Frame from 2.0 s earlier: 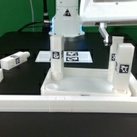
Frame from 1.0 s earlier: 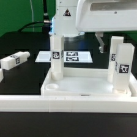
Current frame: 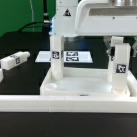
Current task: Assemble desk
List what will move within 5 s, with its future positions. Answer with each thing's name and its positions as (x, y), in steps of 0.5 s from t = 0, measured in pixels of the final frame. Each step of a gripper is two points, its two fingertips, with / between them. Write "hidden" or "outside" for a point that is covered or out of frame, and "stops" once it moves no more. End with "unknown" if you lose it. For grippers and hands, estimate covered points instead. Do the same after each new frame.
white square desk top: (84, 85) (84, 85) (85, 85) (86, 85) (86, 85) (86, 85) (86, 85) (84, 85) (82, 84) (80, 84) (83, 84)
white desk leg: (57, 57) (57, 57) (58, 57) (58, 57) (58, 57) (58, 57) (58, 57) (57, 57) (55, 56) (54, 56) (56, 56)
white desk leg: (115, 59) (114, 59) (115, 59) (116, 59) (116, 59) (116, 59) (116, 59) (114, 59) (112, 59) (111, 58) (113, 59)
gripper: (115, 55)/(128, 56) (116, 55)/(128, 57) (119, 55)/(129, 58) (120, 55)/(130, 59) (113, 53)/outside (110, 54)/outside (108, 56)/outside (108, 56)/(133, 55) (114, 56)/(126, 56) (114, 56)/(127, 57) (116, 56)/(129, 58)

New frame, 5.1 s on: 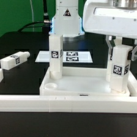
white desk leg: (120, 69) (122, 69) (123, 70) (123, 70) (123, 70) (123, 70) (122, 69) (120, 69) (121, 70) (122, 70) (123, 70)
white square desk top: (83, 84) (85, 85) (86, 85) (86, 85) (86, 85) (86, 85) (84, 84) (82, 84) (83, 84) (86, 84) (86, 85)
white desk leg: (56, 57) (57, 57) (59, 57) (59, 57) (59, 57) (59, 57) (57, 57) (56, 56) (57, 56) (59, 57) (59, 57)
white desk leg: (113, 59) (115, 59) (117, 60) (117, 60) (117, 60) (117, 60) (115, 59) (113, 59) (114, 59) (117, 60) (117, 60)
gripper: (116, 56)/(129, 59) (120, 56)/(129, 59) (121, 56)/(129, 60) (114, 54)/outside (112, 55)/outside (111, 56)/outside (110, 57)/(134, 57) (116, 57)/(128, 57) (115, 57)/(129, 58) (118, 57)/(130, 60) (121, 58)/(129, 61)

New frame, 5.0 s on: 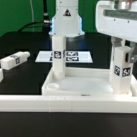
white desk leg: (123, 70) (123, 70) (123, 70) (123, 70) (123, 70) (123, 70) (124, 70) (124, 70) (124, 71) (125, 71) (125, 71)
gripper: (121, 58)/(129, 61) (119, 57)/(132, 63) (115, 57)/outside (114, 58)/outside (112, 59)/outside (113, 60)/outside (119, 60)/(132, 60) (119, 60)/(132, 60) (119, 59)/(132, 61) (120, 59)/(131, 62) (122, 59)/(129, 62)

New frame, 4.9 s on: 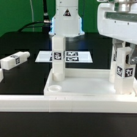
gripper: (121, 59)/(130, 62) (117, 58)/(135, 64) (113, 58)/outside (112, 60)/outside (114, 61)/outside (116, 62)/(134, 61) (119, 61)/(131, 61) (118, 60)/(131, 61) (120, 60)/(132, 63) (122, 60)/(131, 63) (123, 60)/(131, 63)

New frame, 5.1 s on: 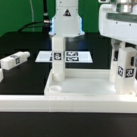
white desk leg: (126, 72) (126, 72) (126, 72) (126, 72) (126, 72) (125, 72) (122, 72) (116, 71) (111, 68) (105, 66) (104, 66)
white square desk top: (88, 86) (88, 86) (88, 86) (88, 86) (88, 86) (87, 86) (85, 84) (83, 82) (78, 80) (74, 79) (73, 79)
white desk leg: (59, 58) (59, 58) (59, 58) (59, 58) (59, 58) (59, 57) (59, 56) (59, 54) (55, 53) (52, 52) (52, 52)
white desk leg: (117, 60) (117, 60) (117, 60) (117, 60) (117, 60) (117, 60) (116, 60) (114, 59) (110, 57) (105, 55) (105, 55)
gripper: (120, 59)/(134, 64) (116, 59)/outside (115, 60)/outside (114, 61)/outside (113, 62)/outside (120, 62)/(132, 62) (119, 61)/(132, 62) (110, 61)/(123, 63) (102, 59)/(120, 64) (82, 40)/(107, 44) (79, 40)/(104, 44)

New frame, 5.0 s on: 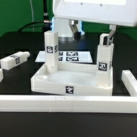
gripper: (79, 40)/(104, 44) (61, 27)/(85, 29) (47, 27)/(70, 29) (17, 30)/(37, 32) (9, 31)/(29, 33) outside/(13, 36) outside/(13, 36) outside/(14, 37) outside/(16, 43) outside/(16, 44) outside/(16, 49)

